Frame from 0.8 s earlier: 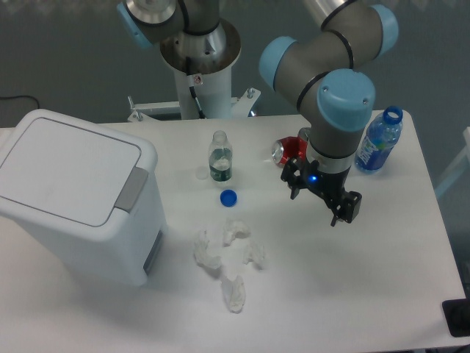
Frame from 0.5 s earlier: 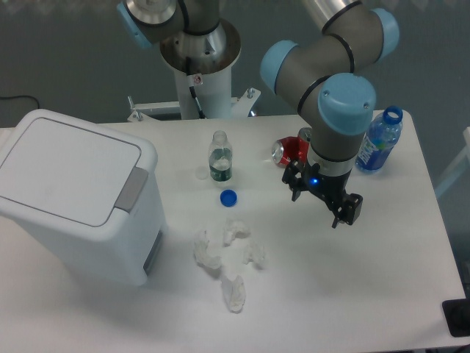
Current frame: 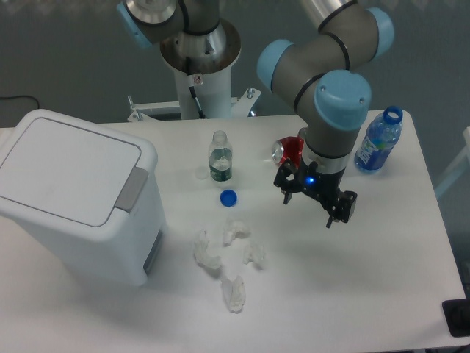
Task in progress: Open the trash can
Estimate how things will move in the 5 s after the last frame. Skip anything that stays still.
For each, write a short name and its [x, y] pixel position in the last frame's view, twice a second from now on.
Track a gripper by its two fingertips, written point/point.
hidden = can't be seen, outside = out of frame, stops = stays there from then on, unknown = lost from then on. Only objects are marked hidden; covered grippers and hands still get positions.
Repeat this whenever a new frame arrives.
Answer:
white trash can lid: [65, 171] [65, 171] [65, 171] [65, 171] [65, 171] [65, 171] [65, 171] [65, 171] [65, 171] [65, 171] [44, 153]
gripper: [327, 224]/[288, 202] [312, 222]/[266, 207] [235, 225]/[233, 224] [180, 201]/[180, 201] [137, 192]/[137, 192] [129, 190]/[129, 190] [129, 193]/[129, 193] [130, 194]/[130, 194] stops

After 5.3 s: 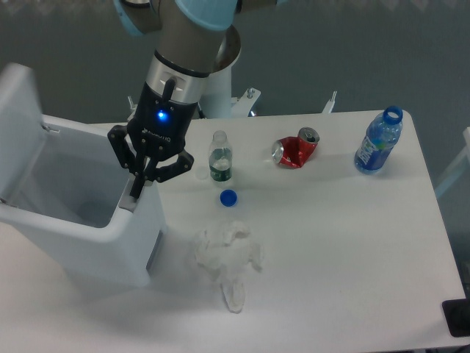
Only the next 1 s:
gripper: [138, 194]/[138, 194] [193, 193]/[136, 172] [248, 207]/[197, 193]

